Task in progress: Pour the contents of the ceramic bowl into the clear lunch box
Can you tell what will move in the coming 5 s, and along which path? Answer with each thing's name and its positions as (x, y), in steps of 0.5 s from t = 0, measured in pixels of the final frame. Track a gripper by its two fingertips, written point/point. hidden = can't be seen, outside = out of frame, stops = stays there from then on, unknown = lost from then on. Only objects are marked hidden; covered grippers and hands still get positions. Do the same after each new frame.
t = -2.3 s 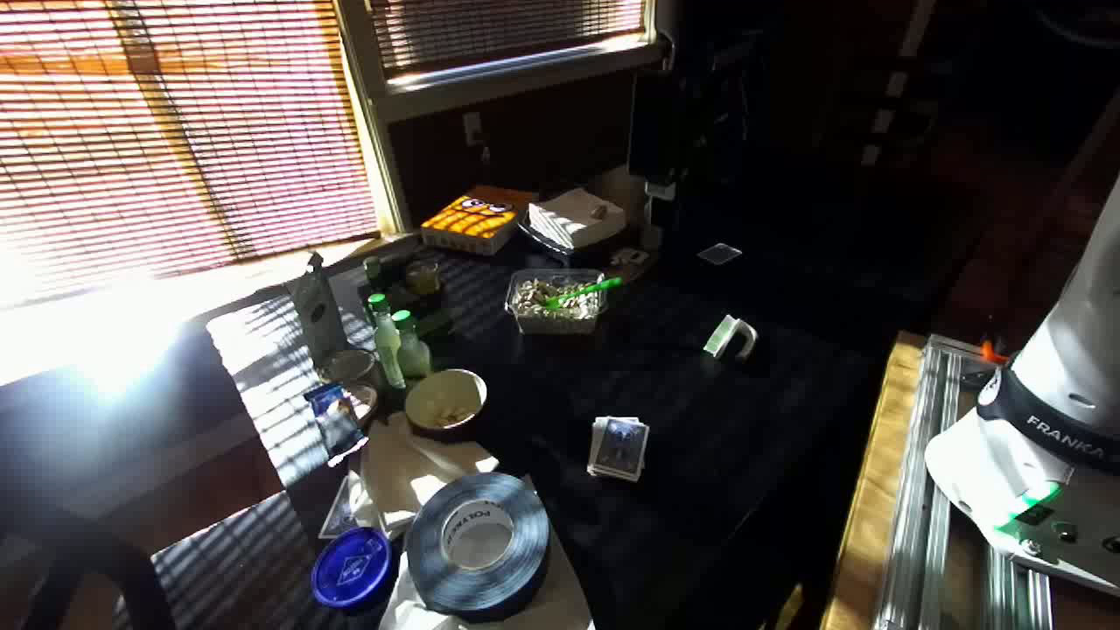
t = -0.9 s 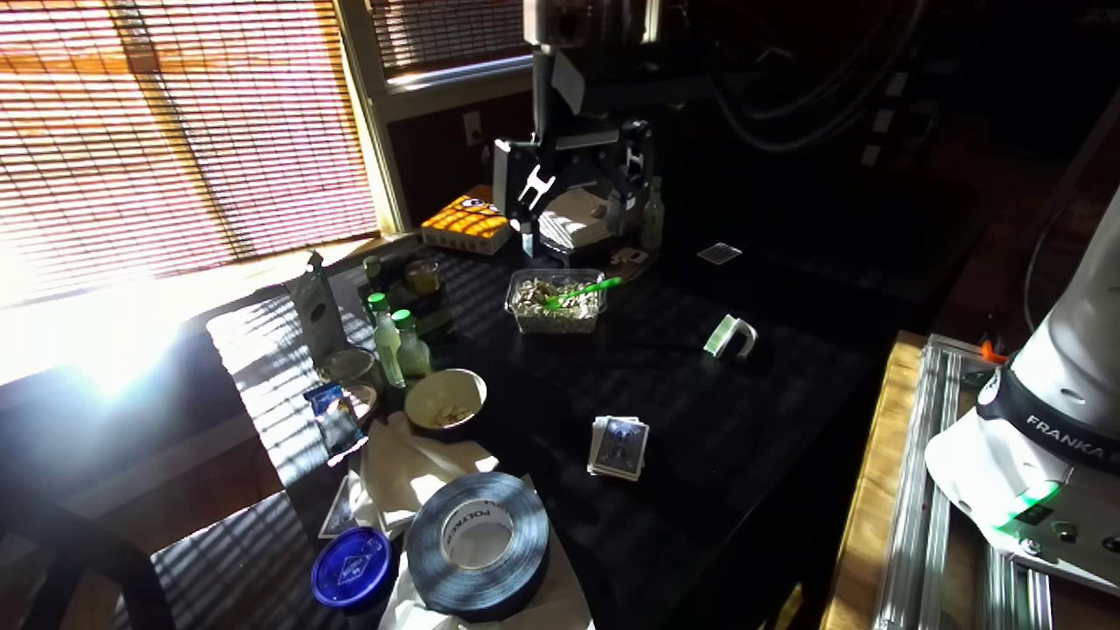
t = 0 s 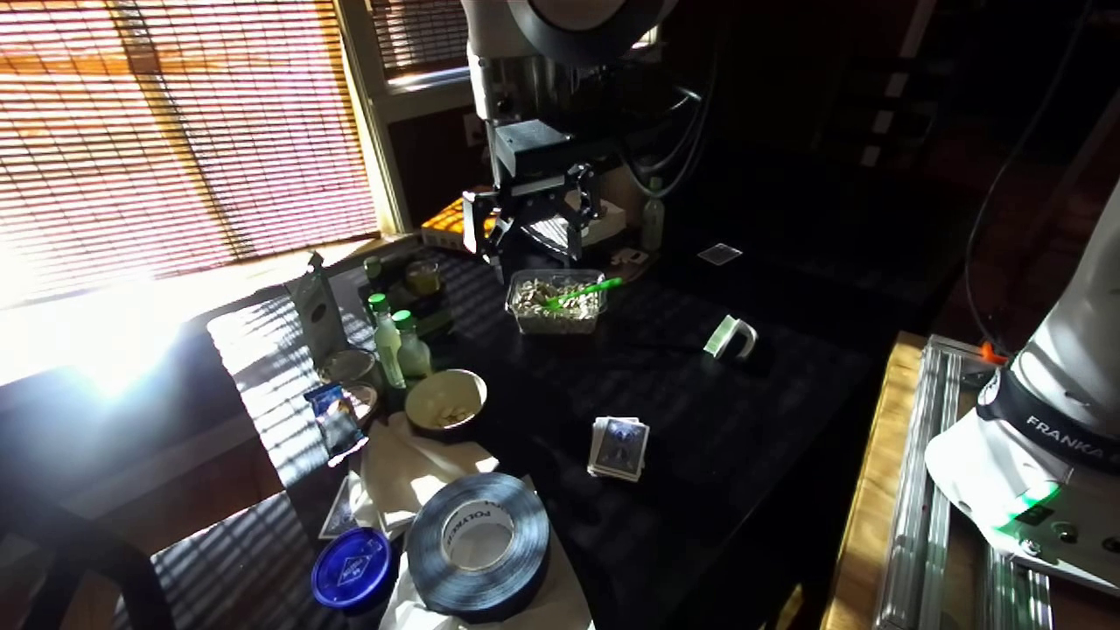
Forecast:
cream ceramic bowl: (446, 403) (446, 403) (446, 403) (446, 403) (446, 403) (459, 372) (472, 342) (479, 294) (503, 247) (536, 208) (555, 208)
gripper: (572, 255)/(507, 278) (535, 322)/(482, 344) (510, 359)/(458, 383) (496, 370)/(460, 384) (488, 381)/(471, 387) (482, 376)/(477, 378) (506, 330)/(502, 332) (522, 275)/(518, 276) (526, 239)/(522, 240) (574, 180)/(570, 181) (580, 183)/(577, 186)

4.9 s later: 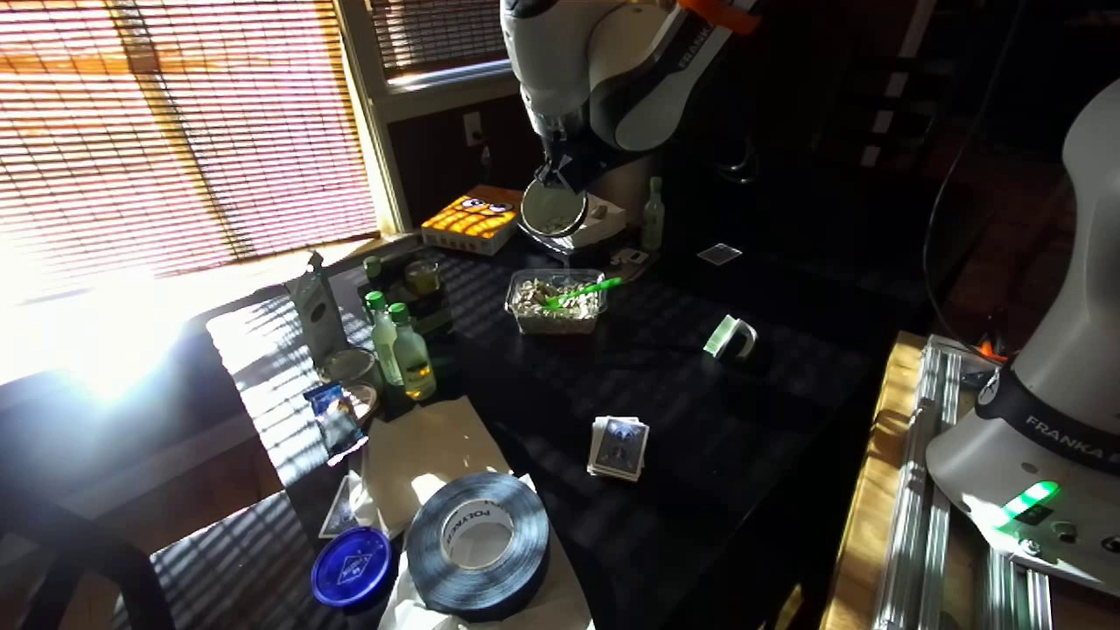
cream ceramic bowl: (553, 207) (565, 216) (579, 226) hidden hidden hidden (574, 194) (549, 217) (521, 224) (495, 229) (487, 238)
gripper: (580, 183)/(577, 186) (590, 188)/(587, 191) (592, 180)/(590, 184) (579, 176)/(577, 180) (580, 164)/(579, 168) (584, 163)/(582, 167) (599, 173)/(596, 176) (579, 204)/(575, 206) (554, 213)/(550, 214) (529, 229)/(525, 228) (520, 241)/(517, 240)

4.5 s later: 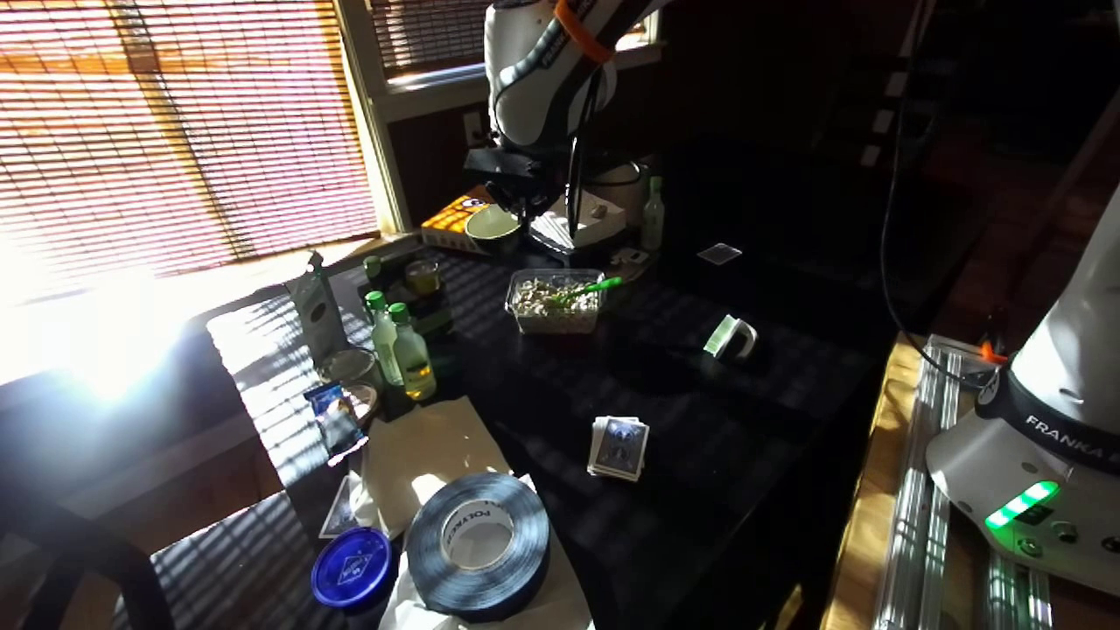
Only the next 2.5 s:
cream ceramic bowl: (493, 229) (486, 239) (479, 249) (474, 257) (470, 263) (468, 263)
gripper: (528, 229)/(524, 228) (519, 243)/(515, 242) (507, 251)/(504, 250) (508, 256)/(505, 255) (501, 261)/(498, 261) (498, 263)/(495, 262)

